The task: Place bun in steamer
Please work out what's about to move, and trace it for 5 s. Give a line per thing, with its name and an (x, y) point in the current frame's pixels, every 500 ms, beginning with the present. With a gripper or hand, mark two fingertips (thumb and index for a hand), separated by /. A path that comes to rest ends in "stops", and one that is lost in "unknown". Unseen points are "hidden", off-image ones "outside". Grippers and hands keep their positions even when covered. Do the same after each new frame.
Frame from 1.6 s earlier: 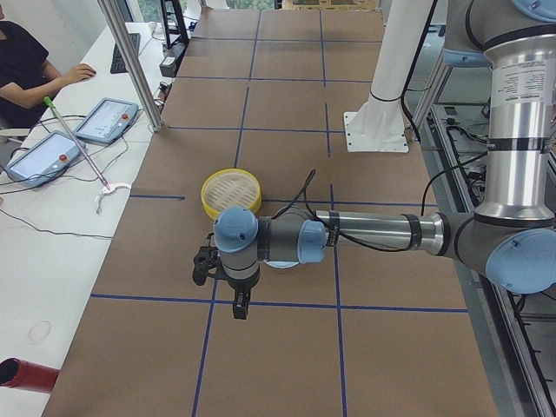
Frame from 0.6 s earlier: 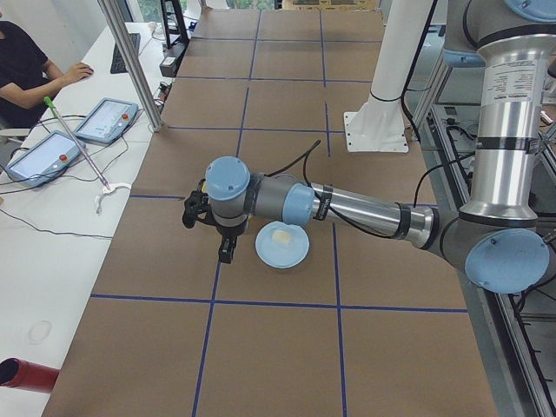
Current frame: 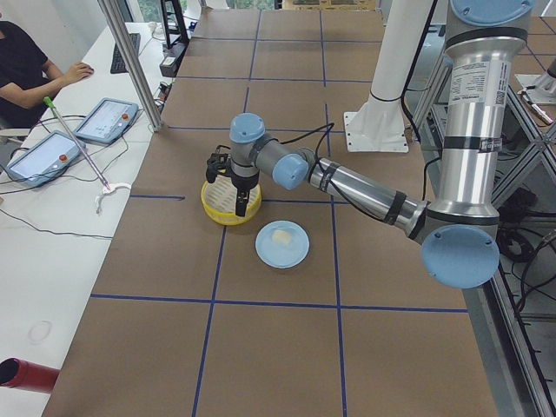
pale cream bun: (281, 236) (281, 236) (281, 236) (281, 236) (281, 236) (281, 236) (281, 236) (281, 236) (282, 231) (282, 224) (260, 204)
person's hand: (83, 66)/(94, 70) (87, 63)/(98, 64) (92, 60)/(102, 58) (95, 58)/(104, 55) (89, 60)/(98, 60) (83, 63)/(93, 65) (83, 65)/(93, 68) stops
robot's left gripper: (240, 216)/(245, 193) (270, 236)/(272, 214) (282, 249)/(284, 227) (278, 247)/(281, 226) (277, 252)/(280, 231) (277, 251)/(280, 234) (279, 247)/(281, 234) (281, 243)/(283, 235) (283, 235)/(283, 233) (285, 227)/(285, 225) (256, 206)/(256, 204)

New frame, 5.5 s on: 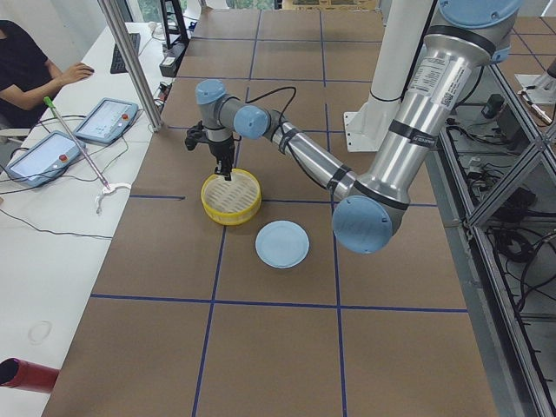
pale cream bun: (225, 175) (223, 179) (225, 182) (227, 185) (229, 189) (231, 194) stops
person's hand: (83, 67)/(94, 70) (83, 67)/(95, 70) (83, 67)/(95, 70) (83, 66)/(94, 69) (70, 78)/(80, 83) (49, 99)/(58, 107) (46, 100)/(55, 108) (45, 97)/(54, 105) (42, 95)/(51, 104) (39, 94)/(49, 103) (36, 93)/(46, 102)
robot's left gripper: (228, 181)/(228, 179) (226, 184)/(227, 182) (229, 190)/(231, 185) (231, 193)/(233, 188) (232, 197)/(234, 192) (230, 200)/(234, 190) (227, 200)/(234, 184) (218, 184)/(227, 165) (208, 202)/(219, 181) (209, 254)/(220, 229) (244, 309)/(250, 277)

